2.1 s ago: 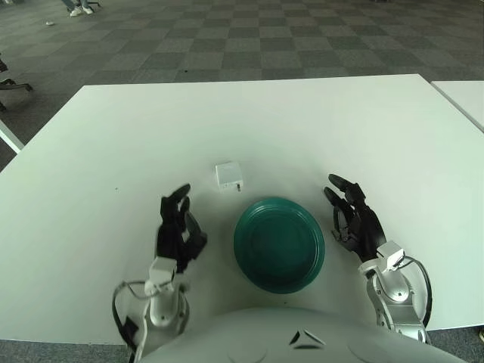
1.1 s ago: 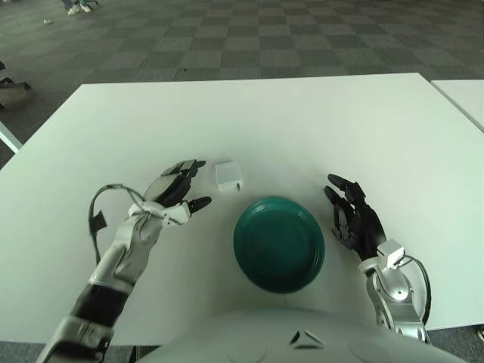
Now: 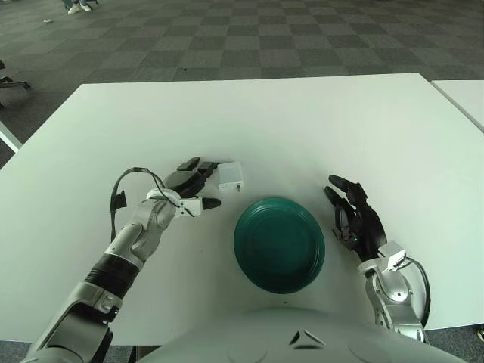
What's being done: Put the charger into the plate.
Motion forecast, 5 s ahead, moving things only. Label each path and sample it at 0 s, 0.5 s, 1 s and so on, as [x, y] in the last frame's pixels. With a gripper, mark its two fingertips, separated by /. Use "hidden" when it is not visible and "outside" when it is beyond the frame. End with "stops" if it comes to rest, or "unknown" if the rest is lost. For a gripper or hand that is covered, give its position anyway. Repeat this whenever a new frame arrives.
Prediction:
left gripper: [221, 203]/[219, 163] [219, 200]/[216, 160] [218, 193]/[211, 156] [219, 188]/[211, 158] [221, 189]/[215, 162] [221, 191]/[218, 164] [219, 194]/[220, 165] [217, 195]/[220, 163] [221, 189]/[218, 156] [228, 184]/[221, 154] [235, 184]/[225, 156]

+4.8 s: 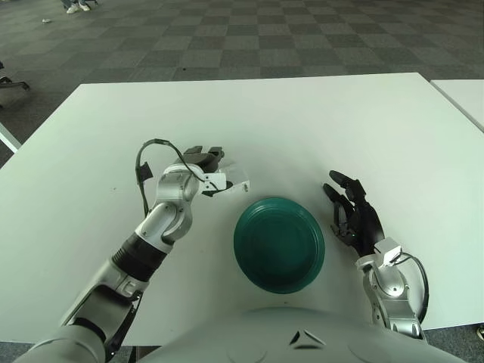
white charger: [234, 178] [234, 178] [234, 178] [235, 178] [235, 178] [235, 177] [232, 171] [226, 173] [229, 172] [240, 168] [259, 179]
left gripper: [233, 184]/[224, 155] [238, 183]/[228, 157] [242, 185]/[231, 160] [243, 188]/[233, 163] [240, 190]/[231, 165] [237, 190]/[228, 164] [231, 185]/[227, 158] [218, 187]/[225, 157] [218, 187]/[232, 155] [229, 184]/[247, 150] [247, 194]/[268, 160]

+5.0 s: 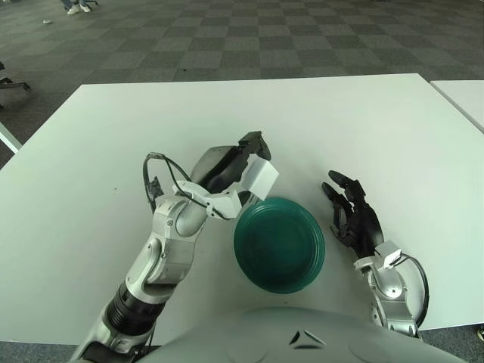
white charger: [259, 179] [273, 204] [280, 226] [277, 235] [279, 242] [284, 245] stops
left gripper: [247, 194]/[268, 160] [259, 218]/[286, 185] [265, 241]/[295, 208] [264, 252]/[292, 218] [267, 259]/[291, 223] [278, 264]/[293, 216] [279, 259]/[294, 199] [253, 241]/[262, 190] [227, 223]/[230, 181] [209, 214]/[208, 176] [203, 219]/[203, 176]

